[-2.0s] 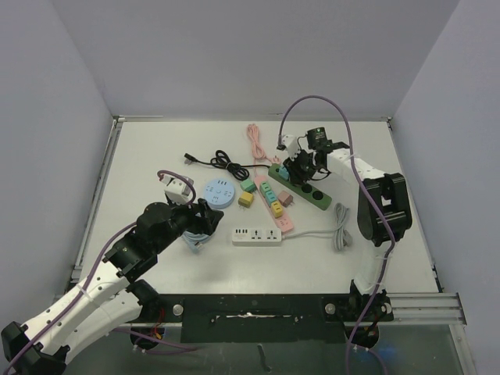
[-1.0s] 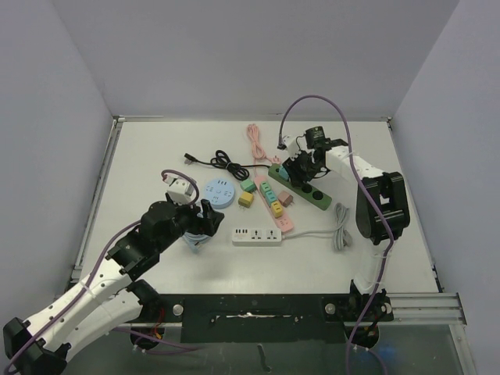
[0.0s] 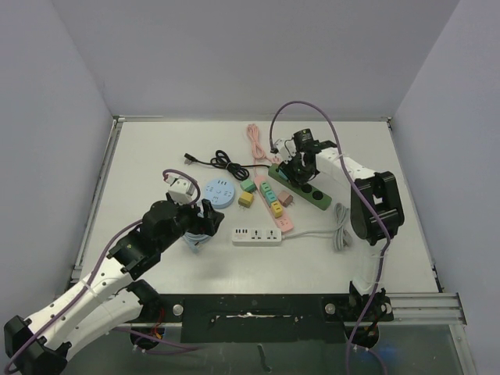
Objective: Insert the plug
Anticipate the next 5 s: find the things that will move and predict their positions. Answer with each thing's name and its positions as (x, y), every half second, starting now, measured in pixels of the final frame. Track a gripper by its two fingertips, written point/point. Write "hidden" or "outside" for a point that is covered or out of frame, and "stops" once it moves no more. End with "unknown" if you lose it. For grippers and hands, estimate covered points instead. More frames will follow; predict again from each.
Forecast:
pink plug adapter: (285, 198) (285, 198) (285, 198) (286, 200) (289, 203) (294, 207) (297, 210) (290, 206) (263, 186) (257, 184) (255, 185)
robot's left gripper: (203, 209)/(223, 214) (200, 210)/(222, 215) (202, 210)/(223, 214) (206, 210)/(226, 212) (207, 208)/(226, 210) (208, 208)/(227, 210) (207, 208)/(227, 211) (216, 205)/(235, 207) (240, 193)/(253, 196) (250, 189)/(260, 193) (253, 182)/(260, 185)
robot's right gripper: (293, 188)/(297, 184) (293, 188)/(302, 182) (292, 195)/(302, 193) (276, 188)/(287, 190) (289, 200)/(302, 201) (285, 206)/(301, 207) (290, 209)/(302, 209) (285, 200)/(295, 203) (263, 180)/(269, 186) (256, 175)/(261, 182) (251, 176)/(257, 183)

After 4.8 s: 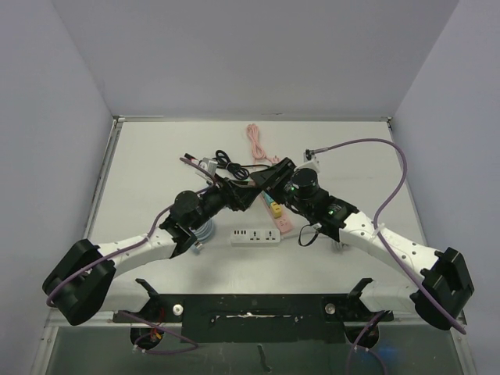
pink plug adapter: (255, 184) (256, 187) (254, 191) (252, 199) (253, 197) (262, 182) (312, 177) (314, 184) (311, 186) stops
robot's left gripper: (252, 183)/(261, 187) (256, 184)/(259, 186) (249, 192)/(250, 193) (249, 199)/(250, 201) (248, 199)/(248, 200) (231, 196)/(239, 197) (196, 202)/(213, 202) stops
robot's right gripper: (252, 176)/(257, 182) (247, 176)/(263, 185) (262, 190)/(273, 181) (254, 195)/(256, 191) (249, 197)/(249, 196) (258, 184)/(260, 181) (313, 177)/(318, 174) (312, 186)/(315, 183) (307, 184)/(311, 182) (307, 183)/(310, 180) (307, 180)/(310, 177)

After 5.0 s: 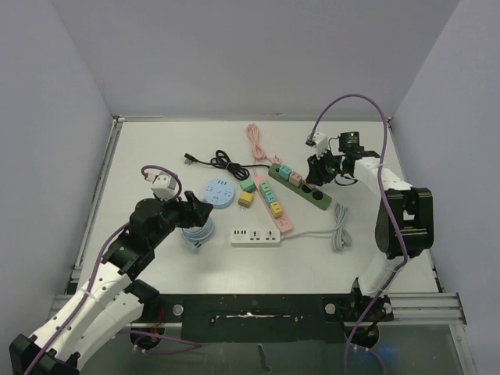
robot's right gripper: (307, 180)/(310, 177) (303, 182)/(306, 179) (304, 181)/(307, 178) (306, 182)/(309, 178) (303, 183)/(306, 180) (301, 184)/(304, 180) (303, 186)/(306, 183) stops

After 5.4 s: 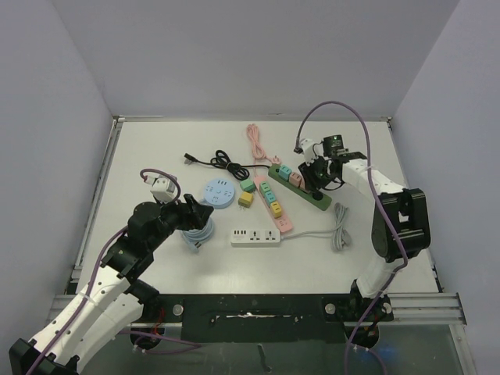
yellow plug adapter: (245, 200) (245, 200) (245, 200) (245, 200) (245, 200) (245, 200) (245, 200) hidden hidden (252, 195) (260, 198)
robot's left gripper: (195, 205)/(212, 207) (194, 206)/(212, 207) (194, 207)/(213, 208) (193, 207)/(213, 208) (196, 209)/(215, 211) (199, 206)/(219, 207) (226, 198)/(246, 201) (239, 196)/(255, 199) (240, 202)/(253, 204) (244, 201)/(252, 204) (265, 195)/(270, 202)
robot's right gripper: (305, 189)/(309, 186) (304, 194)/(309, 190) (303, 194)/(310, 188) (302, 189)/(307, 185) (303, 192)/(307, 189) (305, 187)/(312, 182) (308, 176)/(321, 172) (309, 193)/(320, 193) (309, 192)/(320, 193) (299, 197)/(310, 198) (283, 205)/(292, 205)

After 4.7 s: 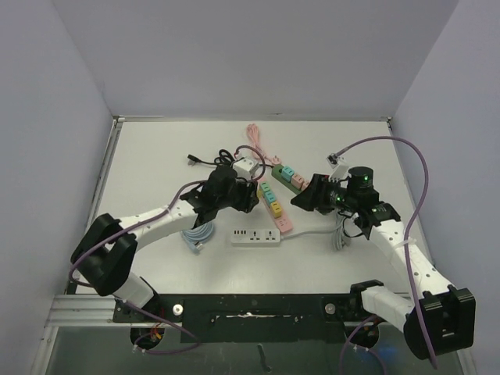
yellow plug adapter: (256, 195) (263, 201) (269, 207) (282, 205) (309, 190) (335, 175) (330, 185) (323, 195) (320, 196) stops
robot's left gripper: (251, 196)/(258, 200) (269, 201)/(273, 209) (272, 203)/(275, 212) (271, 205)/(275, 215) (254, 194)/(267, 208) (210, 201)/(228, 207) (201, 206)/(219, 211) stops
robot's right gripper: (292, 201)/(301, 201) (279, 205)/(287, 205) (273, 207)/(279, 208) (269, 209)/(272, 210) (304, 180)/(309, 179) (338, 176)/(343, 174) (328, 191)/(332, 188) (320, 198)/(324, 195) (320, 199)/(324, 195) (317, 199)/(321, 195) (317, 202)/(320, 198)

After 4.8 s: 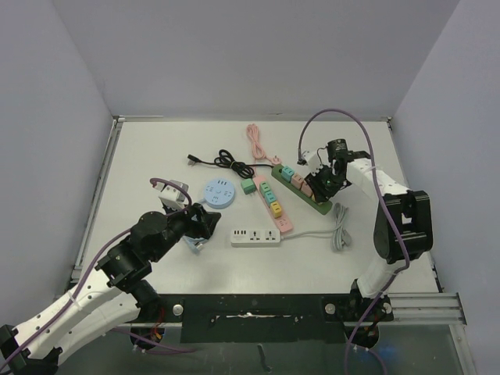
robot's left gripper: (202, 208)/(220, 213) (202, 208)/(220, 213) (202, 208)/(220, 213) (202, 207)/(220, 213) (202, 207)/(221, 213) (202, 207)/(221, 213) (200, 207)/(222, 213) (207, 208)/(229, 207) (237, 182)/(252, 178) stops
robot's right gripper: (317, 201)/(320, 197) (316, 203)/(320, 200) (314, 202)/(320, 196) (312, 189)/(322, 182) (313, 201)/(319, 196) (315, 203)/(319, 199) (315, 202)/(319, 198) (319, 178)/(332, 173) (319, 182)/(328, 183) (311, 189)/(319, 191) (305, 196)/(312, 197)

